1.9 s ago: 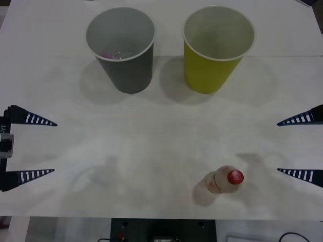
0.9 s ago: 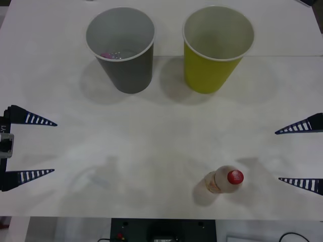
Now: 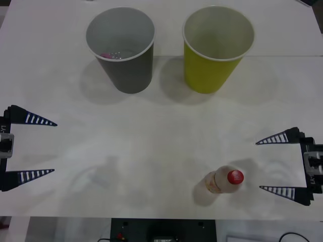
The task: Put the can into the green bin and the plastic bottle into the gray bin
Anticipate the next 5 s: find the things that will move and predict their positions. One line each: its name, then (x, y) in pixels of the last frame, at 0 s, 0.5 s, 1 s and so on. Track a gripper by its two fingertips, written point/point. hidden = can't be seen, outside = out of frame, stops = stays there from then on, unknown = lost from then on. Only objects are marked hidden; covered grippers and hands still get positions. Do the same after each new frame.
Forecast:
plastic bottle with red cap: (224, 180) (224, 180) (224, 180) (224, 180) (225, 179) (229, 175) (229, 164) (229, 152) (227, 138) (220, 116) (208, 91)
robot's right gripper: (262, 185)/(258, 145) (254, 188)/(250, 150) (238, 189)/(237, 152) (224, 193)/(224, 157) (220, 189)/(220, 164) (219, 181)/(219, 173) (221, 176)/(220, 168) (223, 163)/(223, 155) (222, 148)/(223, 140) (214, 133)/(217, 126) (200, 102)/(203, 95)

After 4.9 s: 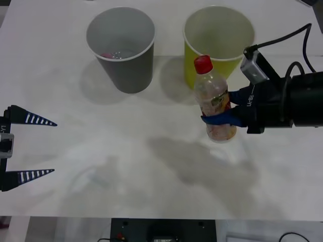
plastic bottle with red cap: (215, 100) (192, 67) (169, 34) (141, 11) (120, 4) (115, 8) (136, 43) (132, 60) stops
robot's right gripper: (204, 111)/(208, 104) (186, 76)/(190, 69) (161, 40)/(165, 34) (130, 12)/(136, 8) (109, 6)/(114, 1) (100, 11)/outside (103, 8)/outside (136, 3)/outside (186, 24)/outside (230, 64)/(235, 30) (256, 108)/(254, 70)

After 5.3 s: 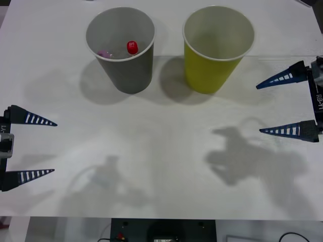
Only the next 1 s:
robot's right gripper: (262, 128)/(259, 89) (270, 152)/(265, 112) (288, 167)/(279, 124)

